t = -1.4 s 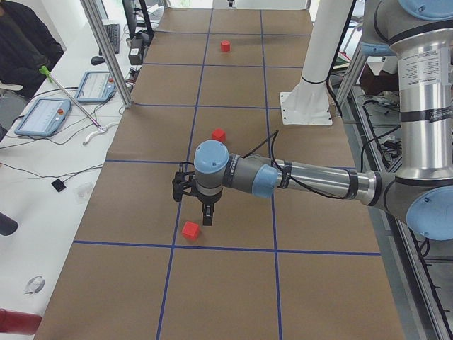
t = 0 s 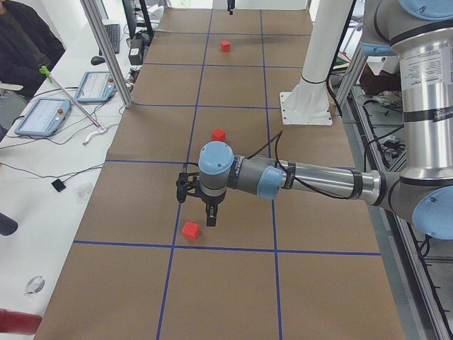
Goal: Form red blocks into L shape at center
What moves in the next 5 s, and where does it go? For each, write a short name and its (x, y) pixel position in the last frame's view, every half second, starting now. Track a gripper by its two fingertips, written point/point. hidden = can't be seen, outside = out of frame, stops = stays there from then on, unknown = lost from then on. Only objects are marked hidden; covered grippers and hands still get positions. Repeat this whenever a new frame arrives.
red cube: (225, 46) (225, 47) (226, 47) (226, 47) (224, 50) (222, 52) (222, 71) (222, 89) (222, 103) stops
robot's left gripper: (210, 222)/(212, 197) (210, 221)/(212, 197) (210, 221)/(212, 197) (209, 217)/(211, 193) (213, 213)/(215, 189) stops
robot's right gripper: (232, 16)/(230, 13) (229, 32)/(227, 27) (226, 45)/(223, 39) (224, 49)/(222, 43) (225, 49)/(224, 46) (218, 54)/(219, 51) (213, 75)/(215, 72) (214, 98)/(217, 94) (218, 106)/(221, 101) stops

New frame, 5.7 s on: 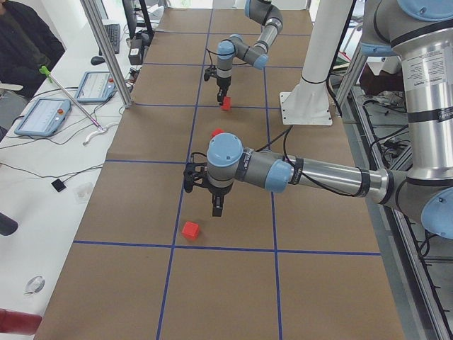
red cube: (219, 136) (219, 136) (219, 136) (219, 136) (219, 136) (218, 136) (217, 137) (214, 124) (211, 111) (209, 100) (212, 100)
robot's left gripper: (216, 211)/(218, 187) (216, 209)/(218, 186) (216, 175)/(214, 155) (223, 138)/(214, 123) (218, 134)/(207, 122) (222, 138)/(211, 127) (224, 141)/(214, 132) (218, 124)/(213, 117) (209, 107)/(207, 100) (209, 103)/(210, 97) (214, 103)/(215, 97)
robot's right gripper: (221, 106)/(224, 101) (220, 106)/(224, 97) (219, 86)/(223, 78) (217, 70)/(221, 64) (218, 70)/(221, 63) (218, 70)/(221, 63) (218, 70)/(221, 63) (217, 66)/(220, 59) (216, 60)/(218, 52) stops

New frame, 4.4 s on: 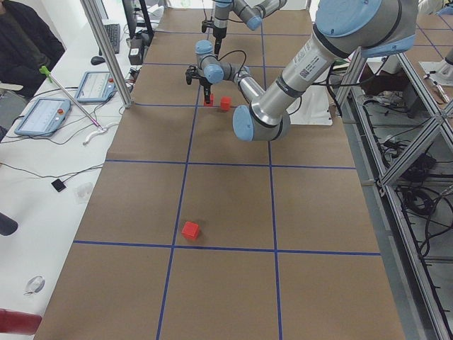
robot's left gripper: (208, 103)/(209, 97) (214, 104)/(214, 98) (215, 102)/(216, 96) (215, 102)/(217, 97) (216, 103)/(217, 98) (216, 104)/(218, 98) (216, 104)/(217, 98) (215, 104)/(217, 99) (215, 105)/(217, 99) (216, 106)/(218, 98) (214, 103)/(217, 93)

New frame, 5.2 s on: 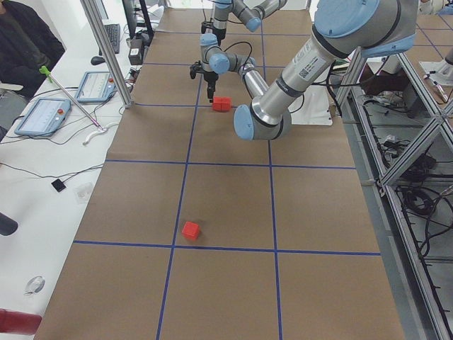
red cube: (190, 231) (190, 231) (190, 231) (190, 231) (190, 231) (190, 231) (190, 232) (190, 233) (190, 214) (190, 191) (201, 160)
robot's left gripper: (212, 103)/(214, 93) (208, 127)/(211, 114) (194, 173)/(201, 156) (185, 209)/(196, 191) (186, 228)/(197, 210) (185, 236)/(196, 217) (182, 239)/(192, 220) (181, 241)/(190, 222) (183, 230)/(188, 219) (185, 201)/(187, 190) (196, 162)/(192, 153)
robot's right gripper: (216, 61)/(217, 53) (214, 58)/(216, 51) (213, 48)/(215, 41) (217, 35)/(218, 29) stops

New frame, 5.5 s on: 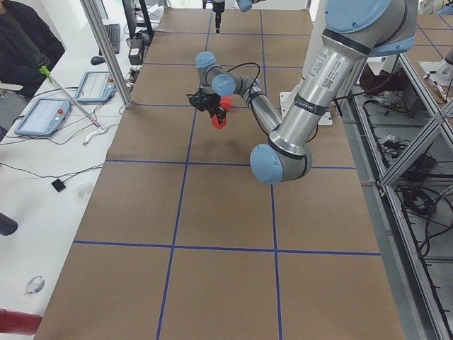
red cube: (219, 121) (214, 116) (210, 111) (211, 110) (213, 110) stops
robot's left gripper: (220, 123)/(213, 119) (218, 113)/(210, 111) (214, 111)/(205, 110) (217, 108)/(208, 108) stops

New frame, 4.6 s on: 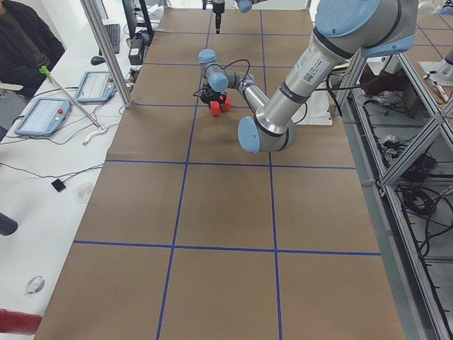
robot's left gripper: (220, 109)/(211, 108) (220, 108)/(211, 108) (223, 107)/(208, 106) (223, 108)/(207, 107) (224, 111)/(209, 111) (226, 112)/(211, 112) (229, 113)/(214, 113) (232, 112)/(217, 112) (235, 112)/(219, 112) (235, 111)/(220, 112) (239, 114)/(223, 113)

